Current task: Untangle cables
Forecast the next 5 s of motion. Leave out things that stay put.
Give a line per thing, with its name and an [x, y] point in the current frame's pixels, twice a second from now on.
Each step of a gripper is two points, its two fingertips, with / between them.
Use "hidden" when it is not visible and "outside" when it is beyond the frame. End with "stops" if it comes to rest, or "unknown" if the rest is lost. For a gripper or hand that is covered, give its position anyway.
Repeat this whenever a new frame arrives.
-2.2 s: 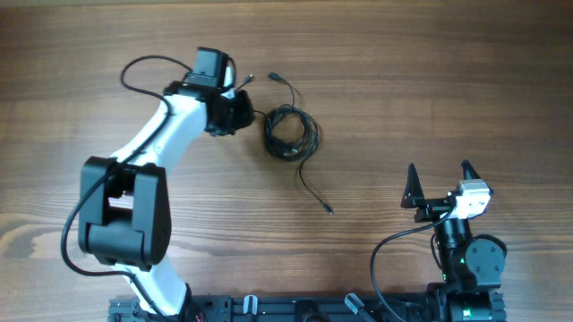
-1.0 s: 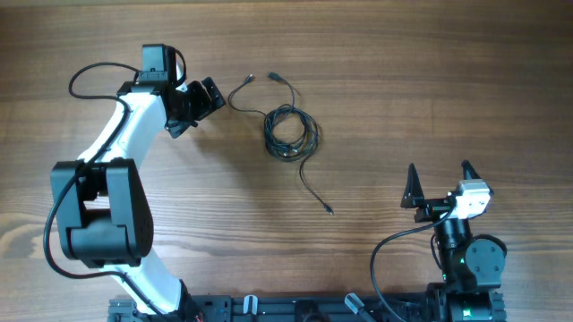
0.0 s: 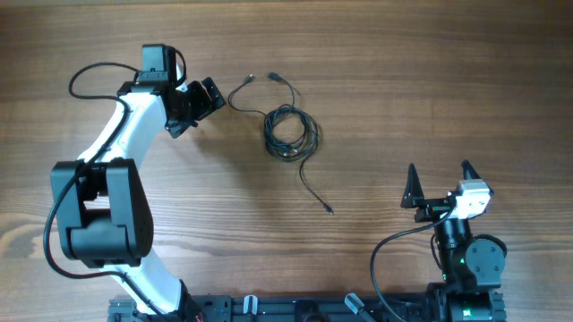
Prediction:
robot's right gripper: [411, 165]/[461, 161] [409, 166]/[456, 162] [416, 169]/[471, 147] [398, 127]/[441, 113] [381, 111]/[408, 117] [368, 128]/[382, 133] [321, 139]/[344, 143] [307, 120]/[336, 127] [301, 102]/[329, 110] [293, 116]/[318, 121] [312, 123]/[313, 123]

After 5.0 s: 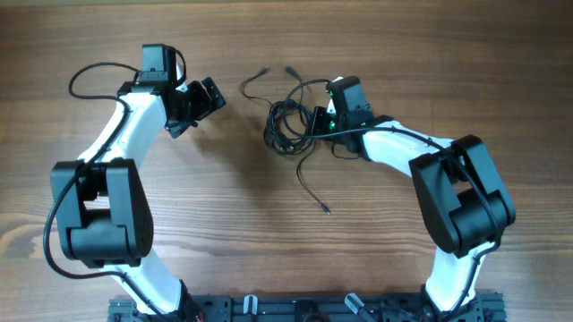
robot's right gripper: [312, 123]/[313, 123] [326, 107]/[359, 117] [356, 97]/[395, 108] [360, 96]/[399, 108] stops

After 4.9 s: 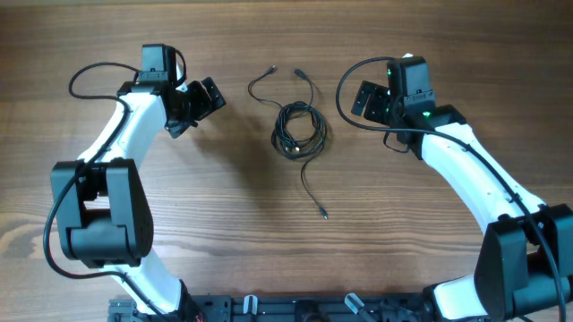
robot's left gripper: [191, 122]/[223, 100] [191, 122]/[223, 100] [191, 122]/[223, 100] [191, 122]/[223, 100] [191, 122]/[223, 100] [191, 122]/[223, 100] [191, 118]/[222, 97] [196, 119]/[226, 98] [254, 117]/[255, 116] [266, 127]/[281, 121] [279, 134]/[280, 134]
robot's right gripper: [360, 96]/[400, 108] [360, 96]/[400, 108] [360, 96]/[400, 108] [360, 96]/[400, 108] [360, 96]/[400, 108] [360, 96]/[400, 108] [360, 96]/[400, 108] [360, 84]/[398, 100] [358, 98]/[373, 105] [353, 111]/[369, 118] [349, 113]/[365, 119]

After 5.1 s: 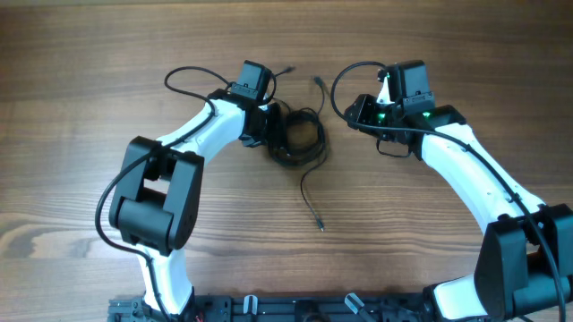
tangled black cables: [297, 137] [271, 138] [266, 140] [269, 142] [278, 149] [288, 154] [290, 155] [290, 154] [290, 154] [292, 156] [295, 158]
robot's left gripper: [278, 133]/[278, 133] [253, 125]/[253, 125] [253, 121]/[253, 121] [262, 120]/[262, 120] [271, 126]/[271, 126] [289, 132]/[289, 132] [289, 132]/[289, 132] [289, 132]/[289, 132] [289, 132]/[289, 132] [290, 132]/[290, 132] [294, 134]/[294, 134]
robot's right gripper: [346, 114]/[362, 120] [331, 123]/[344, 128] [302, 127]/[316, 131] [306, 127]/[321, 133] [300, 128]/[308, 138] [307, 130]/[315, 141] [311, 131]/[318, 142] [308, 126]/[314, 136] [308, 128]/[314, 138] [303, 123]/[309, 134] [305, 127]/[309, 134]

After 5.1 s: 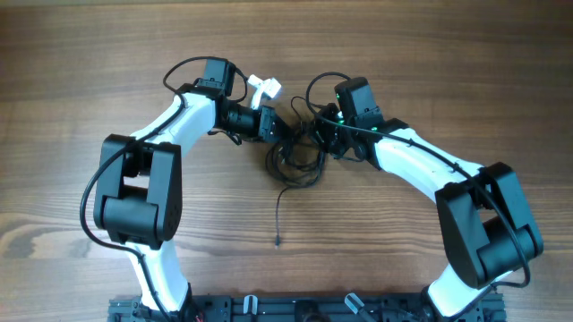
robot's left gripper: [294, 134]/[294, 134] [291, 135]/[293, 135] [272, 143]/[287, 142] [280, 151]/[289, 152] [284, 144]/[286, 145] [288, 142]/[289, 142] stops
robot's right gripper: [305, 128]/[309, 134] [306, 133]/[312, 140] [309, 135]/[314, 142] [311, 138]/[317, 145] [312, 139]/[318, 146] [307, 142]/[313, 149] [301, 145]/[308, 153] [302, 136]/[308, 144] [299, 138]/[305, 145] [302, 138]/[307, 143] [302, 141]/[307, 146]

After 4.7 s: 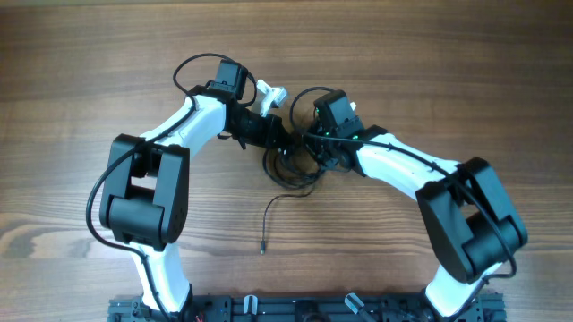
tangled black cables: [293, 163] [292, 160] [297, 151] [301, 145] [302, 146] [305, 143] [301, 141] stops
robot's left gripper: [290, 141]/[290, 141] [290, 141]/[290, 141] [286, 143]/[286, 143] [285, 143]/[285, 143] [284, 143]/[284, 143] [293, 135]/[293, 135] stops
robot's right gripper: [303, 140]/[307, 145] [304, 143]/[305, 144] [302, 132]/[303, 132] [314, 109]/[314, 109] [344, 123]/[344, 123] [342, 147]/[351, 152] [313, 122]/[322, 126] [305, 128]/[311, 133] [296, 126]/[301, 131] [294, 122]/[299, 128] [294, 123]/[298, 127]

